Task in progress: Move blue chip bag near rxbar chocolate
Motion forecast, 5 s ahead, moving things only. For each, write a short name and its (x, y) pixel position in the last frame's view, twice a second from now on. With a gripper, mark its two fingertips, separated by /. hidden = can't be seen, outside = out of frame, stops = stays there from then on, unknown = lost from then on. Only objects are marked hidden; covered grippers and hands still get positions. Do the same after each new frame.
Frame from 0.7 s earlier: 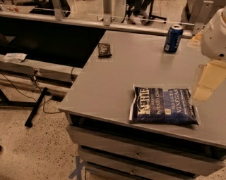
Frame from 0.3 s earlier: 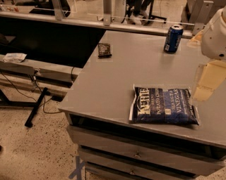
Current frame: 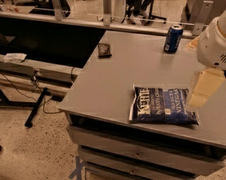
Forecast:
blue chip bag: (164, 105) (164, 105) (164, 105) (165, 103) (168, 96) (171, 80) (171, 76) (157, 68) (141, 57) (125, 48) (122, 48)
robot gripper with yellow fingers: (190, 109)/(186, 49) (173, 116)/(172, 62) (166, 116)/(167, 69) (166, 110)/(167, 77) (168, 101)/(168, 93) (171, 82)/(171, 76) (171, 77)/(171, 72) (158, 70)/(158, 65) (142, 59)/(142, 55) (127, 50)/(127, 46) (125, 50)/(124, 46)

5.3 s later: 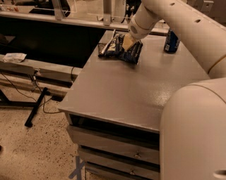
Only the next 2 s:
robot gripper with yellow fingers: (125, 50)/(124, 46) (123, 51)/(124, 44) (121, 52)/(123, 43) (128, 54)/(130, 45) (152, 58)/(152, 55)

